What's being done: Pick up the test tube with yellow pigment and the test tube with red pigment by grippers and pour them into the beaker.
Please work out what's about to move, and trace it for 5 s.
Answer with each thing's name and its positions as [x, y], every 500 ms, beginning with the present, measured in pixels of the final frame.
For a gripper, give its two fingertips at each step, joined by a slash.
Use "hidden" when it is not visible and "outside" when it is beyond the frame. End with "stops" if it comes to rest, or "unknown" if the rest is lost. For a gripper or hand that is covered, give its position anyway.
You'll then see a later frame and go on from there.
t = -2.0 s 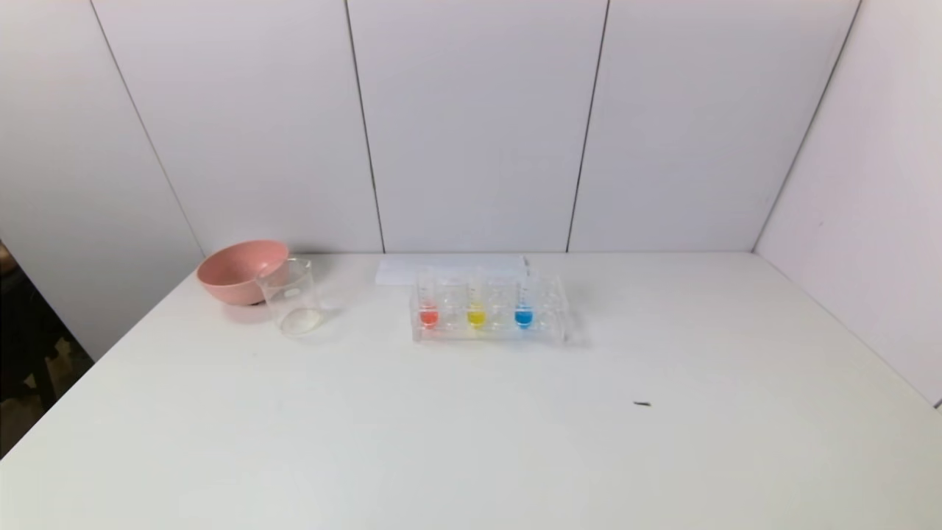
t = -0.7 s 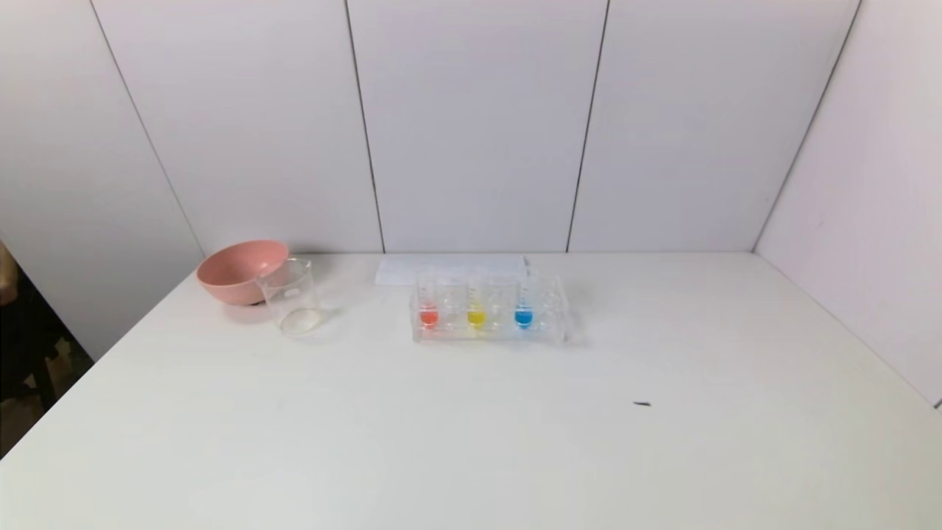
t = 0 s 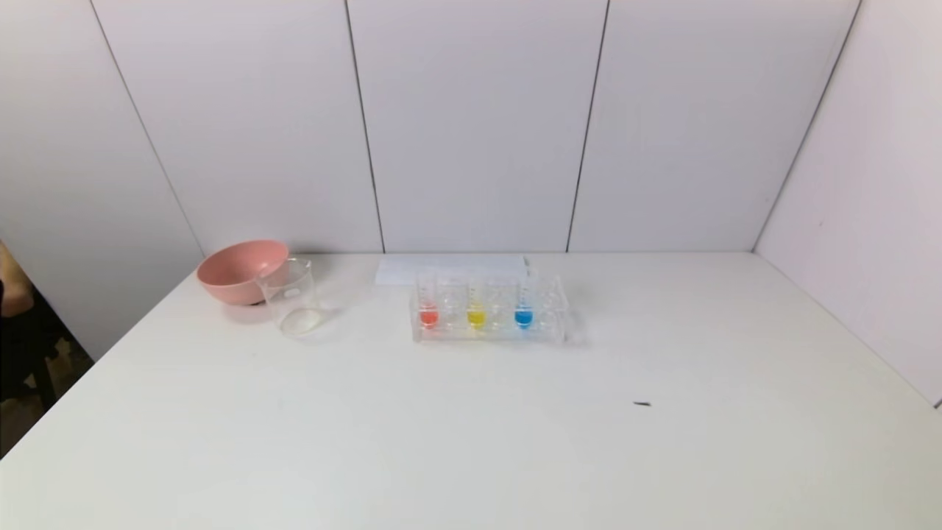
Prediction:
robot's left gripper: outside outside outside outside outside outside outside/[25, 429] [6, 303]/[113, 329] [115, 242]/[205, 262] [195, 231]/[271, 246] [263, 242]/[329, 255]

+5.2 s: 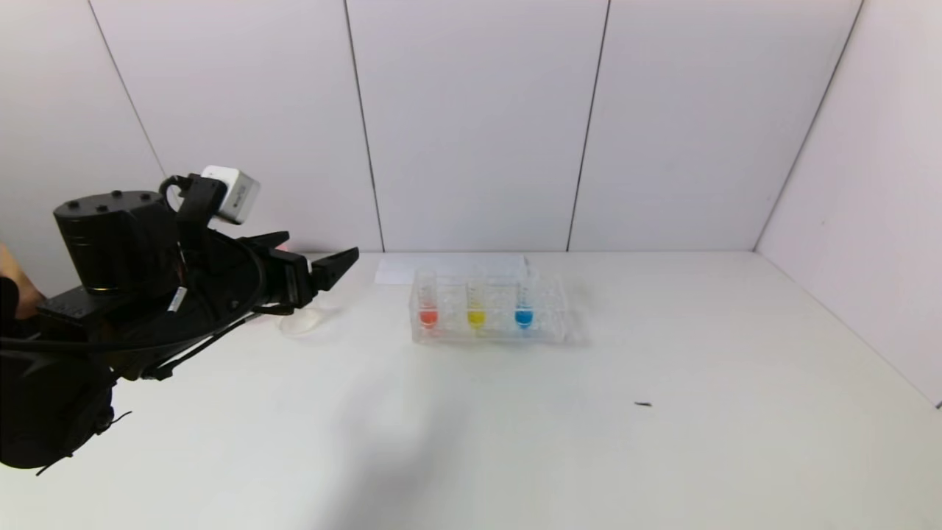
robot's left gripper: [286, 240]/[350, 254] [314, 256]/[374, 269] [340, 267]/[398, 281] [365, 272]/[423, 285] [385, 279]/[443, 292] [391, 286]/[449, 298] [396, 287]/[454, 297] [394, 285]/[453, 295] [396, 285]/[454, 295] [415, 287]/[439, 292] [421, 289]/[434, 291]

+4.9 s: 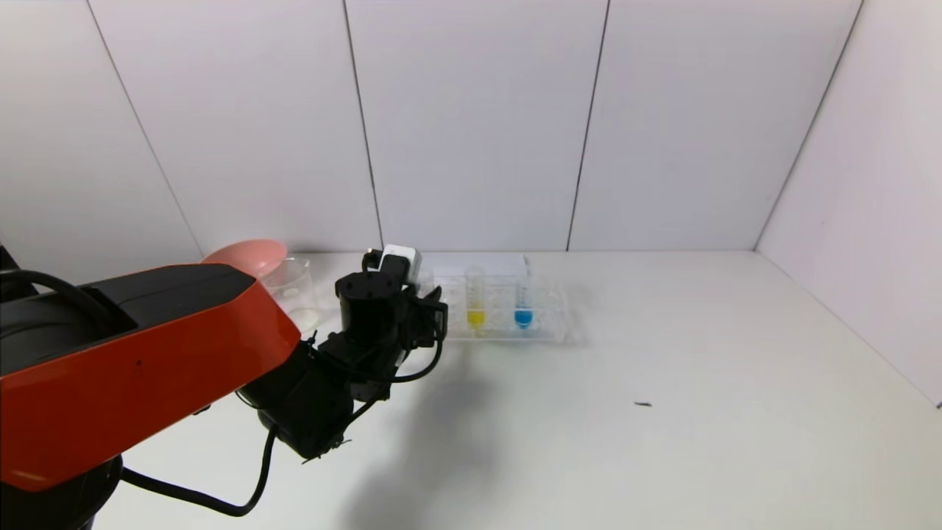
test tube with red liquid: [427, 300] [426, 297] [424, 287] [414, 269] [399, 249] [383, 229] [350, 218] [309, 213] [266, 210] [225, 215] [195, 229]
robot's left gripper: [421, 289]/[434, 291] [420, 287]/[433, 289] [418, 276]/[431, 278] [413, 256]/[427, 259] [406, 232]/[421, 234] [384, 219]/[400, 222] [346, 208]/[362, 210] [304, 202]/[320, 204] [260, 199]/[276, 200] [220, 206]/[237, 206] [183, 220]/[199, 221]

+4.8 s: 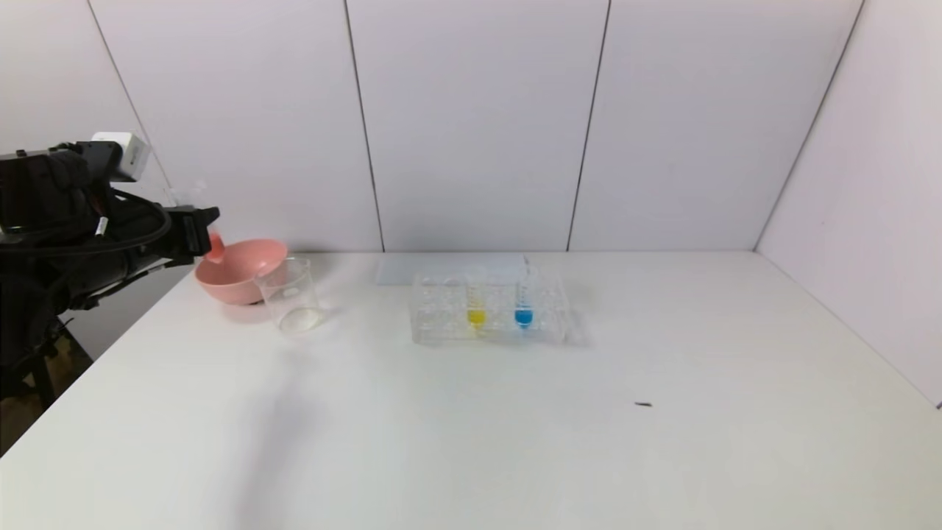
test tube with red liquid: [203, 222] [184, 239] [189, 245] [194, 249] [206, 252] [216, 255] [223, 260] [224, 262] [222, 265] stops
robot's left gripper: [197, 212]/[213, 213] [178, 231]/[194, 231] [183, 236]/[198, 236] [188, 240]/[203, 240] [193, 245]/[208, 245] [211, 245]/[226, 245] [219, 250]/[233, 252] [219, 255]/[234, 259] stops

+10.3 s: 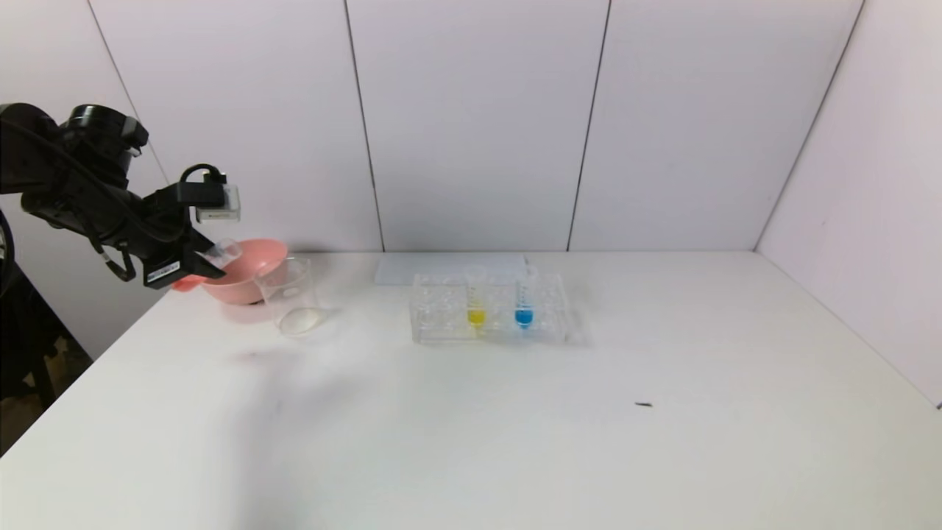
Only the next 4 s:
test tube with red liquid: [206, 266] [208, 266] [210, 266] [214, 263] [221, 261] [224, 259] stops
robot's left gripper: [219, 258]/[221, 271] [220, 258]/[221, 271] [224, 260]/[224, 273] [226, 256]/[226, 269] [233, 254]/[233, 267] stops

